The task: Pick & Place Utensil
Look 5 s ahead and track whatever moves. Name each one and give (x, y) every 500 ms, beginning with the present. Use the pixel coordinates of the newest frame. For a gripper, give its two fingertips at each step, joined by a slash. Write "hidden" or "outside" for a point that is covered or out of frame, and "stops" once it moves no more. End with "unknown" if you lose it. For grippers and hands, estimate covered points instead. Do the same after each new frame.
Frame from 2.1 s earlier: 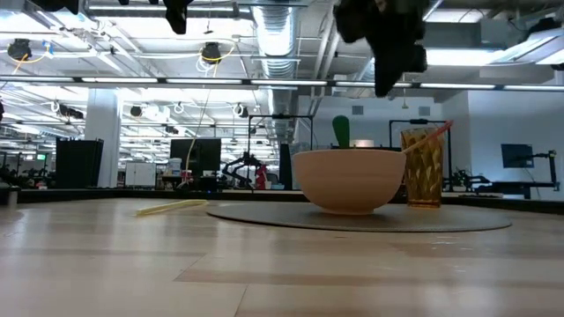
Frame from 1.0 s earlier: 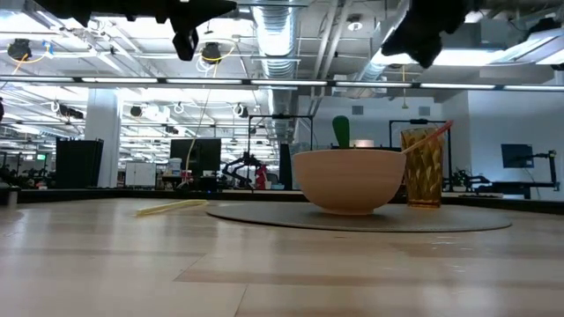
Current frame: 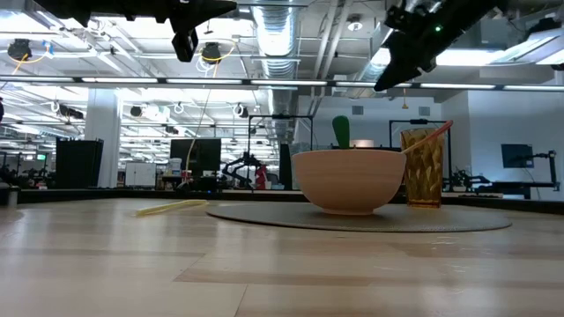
amber drinking glass: (423, 168) (423, 168) (423, 168) (424, 168) (424, 168) (425, 167) (418, 161) (406, 151) (392, 144) (373, 141) (358, 150)
right gripper: (374, 88)/(379, 91) (380, 102)/(387, 102) (387, 115)/(396, 113) (395, 126)/(404, 123) (404, 134)/(411, 132) (412, 142)/(418, 140) (408, 137)/(413, 135) (395, 122)/(399, 120) (380, 113)/(384, 111) (363, 111)/(367, 109) (351, 122)/(355, 120)

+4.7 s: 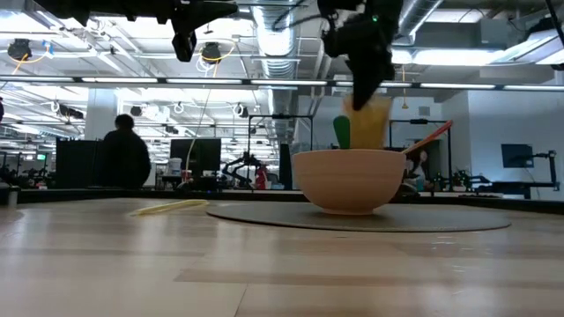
amber drinking glass: (366, 140) (353, 157) stops
left gripper: (238, 9)/(236, 0) (238, 7)/(235, 3) (238, 7)/(235, 3) (238, 7)/(235, 3) (233, 6)/(230, 2) outside (186, 99)/(192, 92) (184, 141)/(194, 138) (186, 183)/(201, 182) (189, 195)/(207, 195) (184, 198)/(202, 200)
right gripper: (356, 110)/(360, 108) (347, 130)/(352, 128) (346, 131)/(352, 127) (330, 85)/(337, 83) (351, 24)/(356, 27) (382, 51)/(386, 55) (394, 64)/(398, 67) stops

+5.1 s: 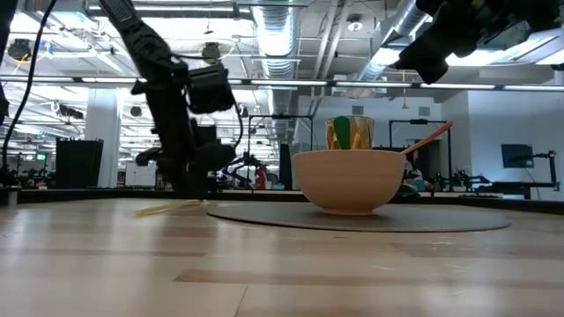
yellow bendy straw: (172, 206) (154, 205) (160, 192) (208, 126) (265, 52) (311, 54) (336, 74) (354, 95) (360, 118) (369, 121) (371, 122)
left gripper: (182, 199)/(201, 201) (191, 202)/(201, 202) (214, 181)/(219, 179) (249, 96)/(253, 93) (275, 12)/(278, 10) (310, 8)/(313, 7) (341, 28)/(344, 26) (361, 49)/(365, 46) (366, 72)/(369, 70) (348, 14)/(352, 12) outside
right gripper: (393, 65)/(397, 69) (393, 65)/(397, 69) (393, 66)/(396, 69) (392, 66)/(396, 69) (393, 58)/(397, 62) (396, 49)/(399, 53) (397, 55)/(400, 59) (398, 59)/(401, 63) stops

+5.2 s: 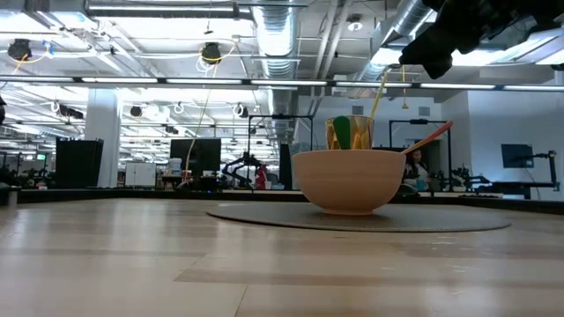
left gripper: outside outside outside (171, 4)/(160, 0) (148, 6)/(134, 2) (149, 26)/(137, 12) (149, 29)/(137, 14) (149, 28)/(137, 14) (152, 31)/(139, 17) stops
right gripper: (398, 60)/(401, 63) (398, 60)/(401, 63) (398, 60)/(401, 63) (398, 60)/(401, 63) (398, 60)/(401, 63) (398, 60)/(401, 63) (405, 51)/(407, 55) (438, 13)/(439, 17) (457, 16)/(459, 20) (448, 47)/(450, 51) (440, 70)/(441, 74)

